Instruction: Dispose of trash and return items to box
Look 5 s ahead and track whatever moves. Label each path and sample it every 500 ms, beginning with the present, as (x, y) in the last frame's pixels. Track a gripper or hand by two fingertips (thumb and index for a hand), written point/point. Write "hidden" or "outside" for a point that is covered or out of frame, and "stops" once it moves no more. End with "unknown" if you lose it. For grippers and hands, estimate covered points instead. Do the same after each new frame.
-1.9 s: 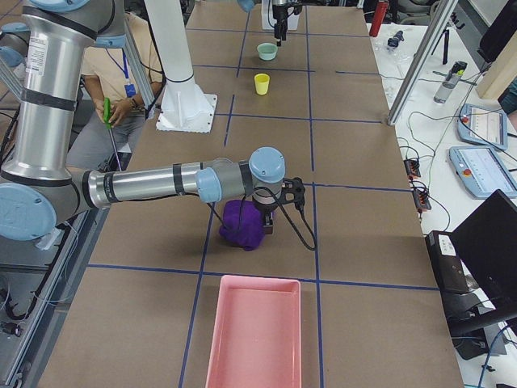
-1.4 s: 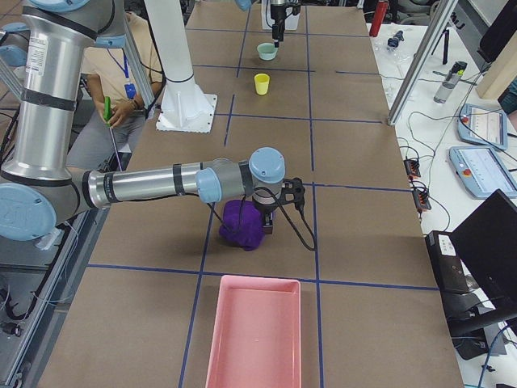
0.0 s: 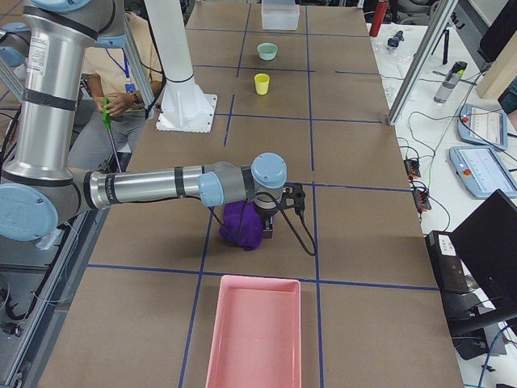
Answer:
hand on the right: (109, 95)/(105, 106) (112, 101)/(108, 111) (114, 107)/(110, 116) (116, 109)/(113, 118) (118, 108)/(115, 118) (120, 108)/(117, 118) (119, 107)/(116, 118) (117, 107)/(114, 117) (115, 106)/(111, 116) (110, 102)/(104, 110) (106, 99)/(100, 105)
robot's left gripper: outside/(296, 8) outside outside outside (288, 5)/(285, 10) (272, 43)/(270, 49) (266, 63)/(266, 70) (264, 70)/(263, 78) (262, 74)/(261, 82) (261, 78)/(260, 86) (261, 83)/(260, 86)
robot's right gripper: (264, 207)/(266, 233) (274, 205)/(278, 230) (290, 204)/(294, 229) (294, 201)/(298, 226) (294, 200)/(299, 224) stops

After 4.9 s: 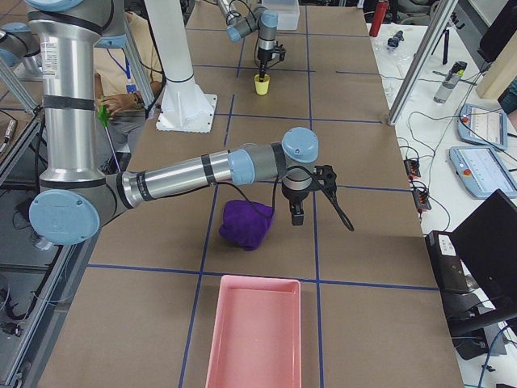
yellow cup: (262, 84) (272, 56) (281, 30) (281, 19) (280, 9) (278, 3) (275, 6) (275, 9) stops
hand on the right: (105, 99)/(99, 105) (110, 99)/(105, 106) (115, 99)/(111, 107) (114, 98)/(109, 105) (112, 97)/(107, 104) (111, 96)/(105, 103) (111, 95)/(105, 103) (112, 93)/(107, 102) (113, 93)/(108, 103) (114, 96)/(109, 105) (115, 99)/(111, 108)
robot's left gripper: (261, 83)/(260, 86) (268, 68)/(268, 68) (283, 25)/(283, 26) (286, 2)/(286, 3) outside (277, 5)/(277, 5) (274, 11)/(274, 11) (275, 12)/(274, 13) (284, 5)/(281, 9) outside/(287, 3) (290, 1)/(287, 6)
robot's right gripper: (292, 197)/(295, 222) (292, 197)/(296, 222) (292, 197)/(295, 222) (291, 196)/(295, 221) (291, 197)/(295, 222) (291, 198)/(295, 223) (291, 198)/(294, 223) (291, 197)/(294, 223) (289, 193)/(292, 217) (263, 199)/(265, 222) (248, 210)/(247, 232)

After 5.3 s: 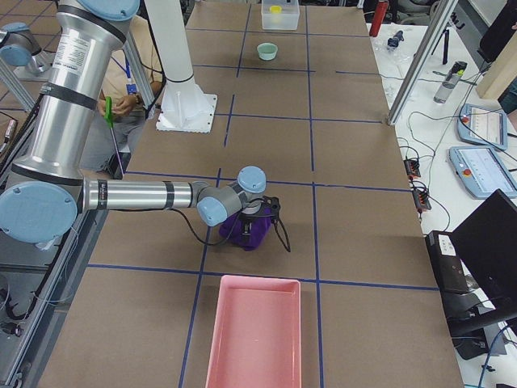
purple cloth: (246, 224) (246, 225) (257, 219) (269, 213) (278, 216) (268, 257) (259, 299) (255, 326) (257, 332) stops
robot's left gripper: (290, 1)/(287, 6) (290, 1)/(287, 6) (287, 11)/(285, 15) (284, 19)/(282, 24) (283, 24)/(281, 29) (283, 24)/(281, 30) (283, 25)/(280, 30) (279, 31)/(276, 36) (269, 43)/(265, 50) (265, 46)/(262, 53) (264, 51)/(264, 51)
robot's right gripper: (246, 219)/(245, 240) (243, 229)/(243, 244) (247, 223)/(247, 223) (266, 191)/(266, 191) (274, 202)/(274, 203) (270, 258)/(270, 258) (250, 307)/(250, 307) (250, 315)/(251, 329) (264, 291)/(269, 324) (269, 286)/(274, 320) (268, 286)/(273, 320)

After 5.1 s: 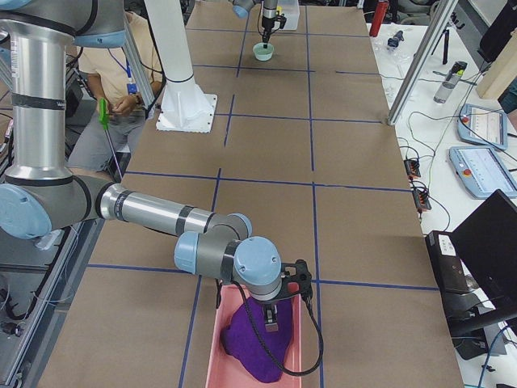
mint green bowl: (263, 52) (272, 30) (280, 7) hidden hidden hidden (280, 8) stops
hand on the left: (104, 108)/(106, 114) (113, 92)/(117, 98) (122, 77)/(128, 83) (118, 59)/(120, 58) (115, 49)/(113, 44) (115, 49)/(113, 44) (115, 49)/(113, 44) (115, 49)/(113, 44) (114, 56)/(113, 52) (114, 76)/(114, 77) (113, 96)/(114, 102)
hand on the right: (116, 102)/(112, 112) (123, 90)/(119, 98) (130, 77)/(126, 85) (124, 61)/(120, 60) (119, 51)/(115, 45) (119, 51)/(115, 45) (119, 51)/(115, 45) (119, 51)/(115, 45) (118, 58)/(114, 54) (116, 76)/(111, 78) (113, 95)/(108, 101)
robot's left gripper: (264, 50)/(264, 51) (273, 34)/(273, 34) (285, 6)/(284, 6) outside outside outside outside outside (286, 0)/(284, 5) outside/(286, 3) outside/(289, 2)
robot's right gripper: (268, 286)/(273, 320) (270, 280)/(276, 313) (274, 272)/(280, 304) (278, 267)/(284, 298) (278, 267)/(283, 298) (279, 264)/(284, 295) (286, 251)/(290, 281) (295, 238)/(298, 268) (299, 233)/(303, 262) (301, 227)/(305, 254) (301, 223)/(306, 250)

